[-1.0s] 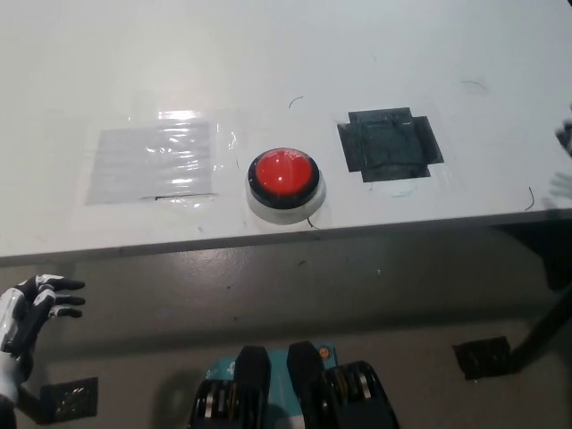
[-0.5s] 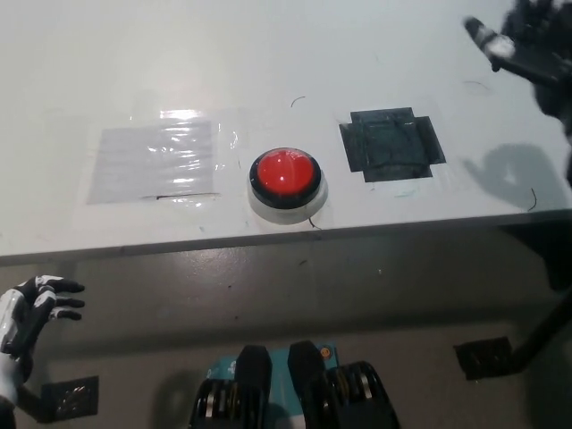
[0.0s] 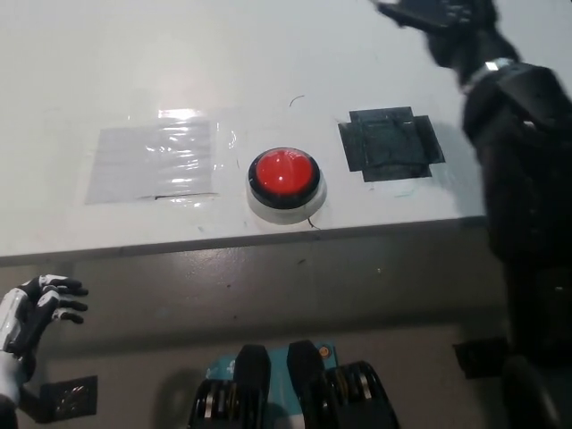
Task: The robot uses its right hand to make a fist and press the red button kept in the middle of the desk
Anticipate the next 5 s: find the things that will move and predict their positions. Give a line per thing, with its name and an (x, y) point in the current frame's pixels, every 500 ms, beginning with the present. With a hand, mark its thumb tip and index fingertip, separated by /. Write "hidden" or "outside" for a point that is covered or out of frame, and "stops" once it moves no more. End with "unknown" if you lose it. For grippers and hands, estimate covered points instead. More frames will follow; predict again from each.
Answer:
left hand: (55, 294)/(88, 292) (56, 293)/(89, 289) (60, 281)/(95, 273) (62, 273)/(96, 265) (59, 256)/(95, 249) (56, 256)/(92, 250) (57, 256)/(93, 250) (55, 270)/(92, 264) (53, 273)/(90, 267) (51, 276)/(88, 271) (50, 278)/(88, 271)
right hand: (376, 5)/(402, 0) (212, 29)/(231, 21) (199, 93)/(225, 97) (241, 128)/(258, 135) (250, 147)/(266, 150) (252, 149)/(265, 150) (252, 135)/(269, 140) (268, 16)/(288, 20) (410, 34)/(423, 14) (514, 108)/(526, 77) outside

